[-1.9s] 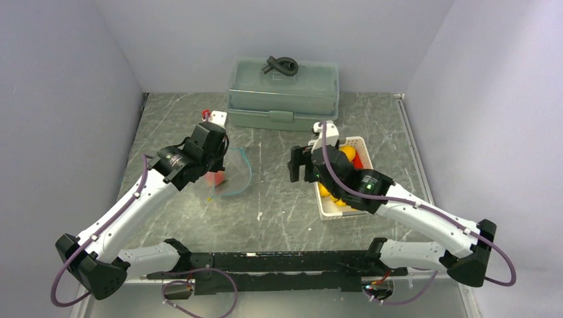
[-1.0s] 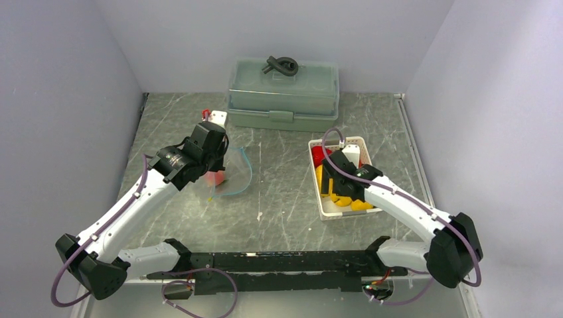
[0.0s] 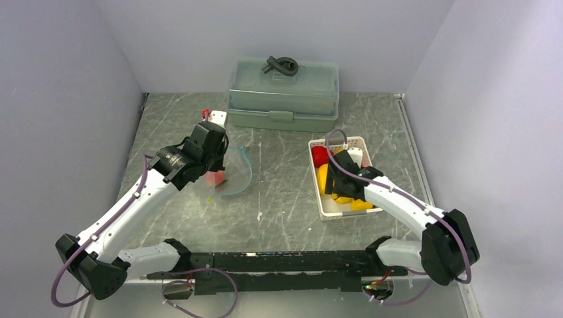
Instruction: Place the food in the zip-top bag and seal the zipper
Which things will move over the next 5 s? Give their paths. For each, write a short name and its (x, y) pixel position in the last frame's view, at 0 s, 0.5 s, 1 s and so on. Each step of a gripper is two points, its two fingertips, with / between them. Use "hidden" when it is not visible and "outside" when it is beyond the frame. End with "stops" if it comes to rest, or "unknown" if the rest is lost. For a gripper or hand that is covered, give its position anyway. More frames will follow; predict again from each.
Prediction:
round yellow pear: (342, 194) (328, 172) (293, 164) (262, 160) (240, 165) (229, 171) (226, 176) stops
robot's right gripper: (332, 189)/(353, 192) (322, 167)/(343, 170) (285, 159)/(304, 157) (250, 163)/(270, 157) (230, 168)/(249, 161) (220, 171)/(239, 164) (217, 171)/(240, 162) (230, 168)/(253, 159) (273, 167)/(300, 160) (323, 171)/(352, 172) (335, 169)/(361, 172)

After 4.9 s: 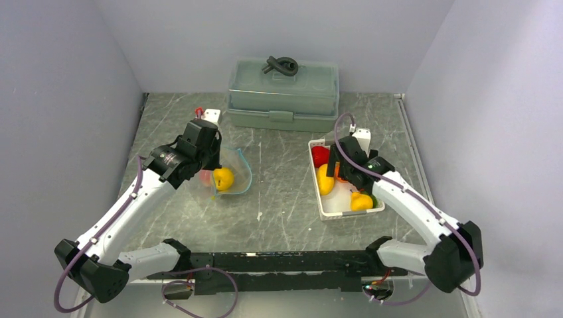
orange fruit: (346, 173) (346, 173) (346, 173) (346, 170) (334, 161) (297, 161) (255, 165) (238, 170) (235, 177) (233, 186) (231, 185)
robot's right gripper: (335, 169)/(362, 173) (333, 166)/(358, 170) (335, 170)/(358, 174) (337, 169)/(356, 173) (327, 158)/(346, 161) (289, 159)/(306, 157) (248, 170)/(265, 162) (232, 175)/(250, 165) (229, 177)/(248, 167) (226, 177)/(250, 164) (232, 175)/(257, 164)

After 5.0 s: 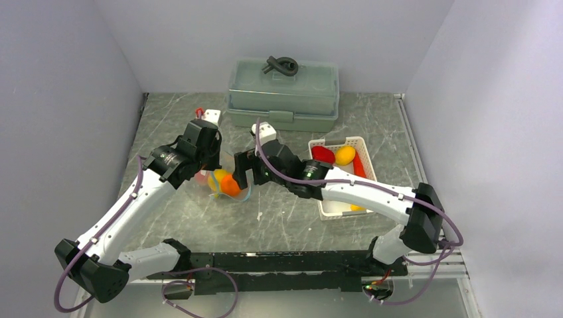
clear zip-top bag with blue zipper: (221, 177) (221, 177) (221, 177) (221, 177) (222, 177) (233, 174) (240, 171) (251, 179) (256, 181) (254, 166) (257, 175)
pinkish-red peach: (203, 176) (203, 176) (203, 176) (203, 176) (204, 176) (225, 173) (241, 175) (254, 184) (254, 188) (252, 171) (258, 174)
round yellow pear: (218, 180) (218, 180) (217, 180) (217, 180) (219, 181) (236, 178) (251, 175) (264, 181) (268, 182) (266, 169) (269, 179)
orange fruit: (231, 184) (231, 184) (231, 184) (231, 184) (234, 184) (231, 186) (238, 189) (251, 198) (254, 198) (252, 185) (253, 190)
robot's left gripper: (215, 159)/(215, 159) (215, 159)/(215, 159) (215, 159)/(215, 159) (215, 159)/(215, 159) (216, 160)/(216, 160) (219, 164)/(219, 164) (221, 164)/(221, 164) (227, 175)/(227, 175) (233, 186)/(233, 186) (224, 152)/(224, 152) (232, 184)/(232, 184)
robot's right gripper: (233, 176)/(258, 165) (243, 183)/(263, 179) (244, 185)/(255, 184) (245, 189)/(250, 189) (249, 191)/(249, 191) (252, 179)/(252, 178) (257, 168)/(257, 168) (266, 165)/(266, 165) (278, 176)/(278, 176) (279, 146)/(279, 146) (276, 173)/(276, 173)

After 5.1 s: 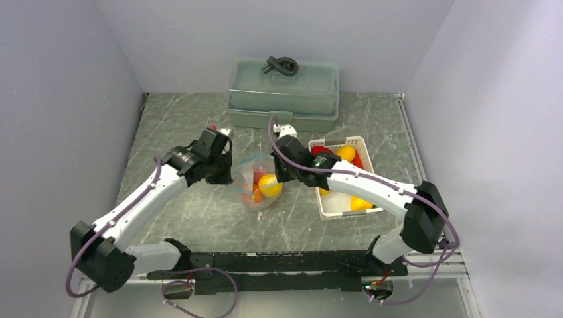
clear zip-top bag with blue zipper: (259, 181) (243, 148) (243, 161) (246, 160) (249, 162) (247, 165) (249, 172) (252, 176) (246, 174) (240, 179) (237, 180)
pinkish-red peach: (260, 178) (241, 146) (239, 160) (246, 158) (252, 160) (245, 166) (242, 171) (245, 174) (239, 175) stops
round yellow pear: (270, 185) (256, 155) (246, 168) (256, 170) (263, 173) (254, 177) (254, 180) (261, 183) (251, 186) (241, 192) (239, 192)
orange fruit: (254, 193) (246, 167) (232, 183) (243, 182) (252, 183) (245, 188) (240, 191) (246, 193) (236, 195) (223, 195) (223, 191)
robot's left gripper: (231, 180)/(231, 180) (216, 143)/(216, 143) (233, 153)/(233, 153) (225, 157)/(225, 157) (209, 154)/(209, 154) (224, 178)/(224, 178) (221, 149)/(221, 149) (227, 181)/(227, 181) (226, 163)/(226, 163) (225, 163)/(225, 163) (218, 158)/(218, 158)
robot's right gripper: (277, 172)/(277, 172) (274, 139)/(274, 139) (261, 152)/(261, 152) (266, 155)/(266, 155) (281, 145)/(281, 145) (267, 173)/(267, 173) (270, 148)/(270, 148) (273, 168)/(273, 168) (273, 161)/(275, 161) (268, 160)/(282, 155) (294, 148)/(313, 143)

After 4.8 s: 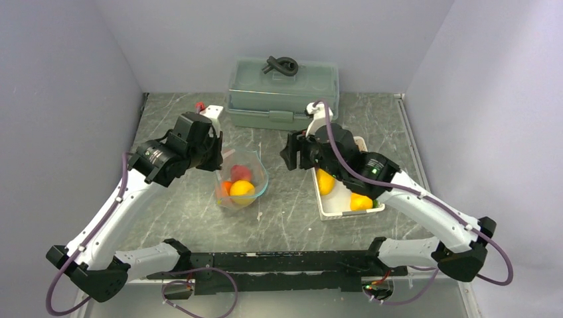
clear zip-top bag with blue zipper: (240, 180) (231, 180) (222, 181) stops
pinkish-red peach: (240, 175) (229, 175) (221, 176) (223, 177) (221, 176) stops
round yellow pear: (243, 192) (232, 192) (223, 192) stops
orange fruit: (227, 191) (214, 191) (204, 192) stops
oblong yellow mango: (325, 180) (325, 180) (325, 180) (325, 180) (326, 180) (329, 175) (329, 159) (299, 160) (271, 167) (245, 174) (230, 174)
robot's left gripper: (222, 160)/(222, 160) (207, 151)/(207, 151) (209, 162)/(209, 162) (218, 164)/(218, 164) (216, 165)/(216, 165) (215, 165)/(215, 165) stops
robot's right gripper: (282, 152)/(301, 146) (316, 158)/(338, 156) (327, 171)/(350, 172) (323, 177)/(344, 180) (321, 178)/(338, 182) (323, 179)/(337, 182) (324, 159)/(339, 161) (294, 162)/(309, 159) (256, 176)/(270, 170) (230, 183)/(244, 176) (222, 180)/(237, 175)

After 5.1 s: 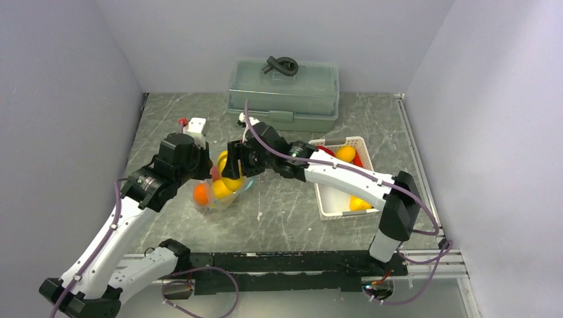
pinkish-red peach: (217, 175) (214, 177) (207, 179) (214, 179) (218, 179) stops
robot's right gripper: (224, 173)/(239, 170) (219, 166)/(234, 164) (211, 164)/(235, 162) (217, 163)/(241, 160) (243, 158)/(268, 153) (289, 159)/(317, 157) (325, 173)/(353, 174) (339, 183)/(366, 187) (348, 195)/(374, 199) (348, 196)/(372, 201) (346, 199)/(364, 203)

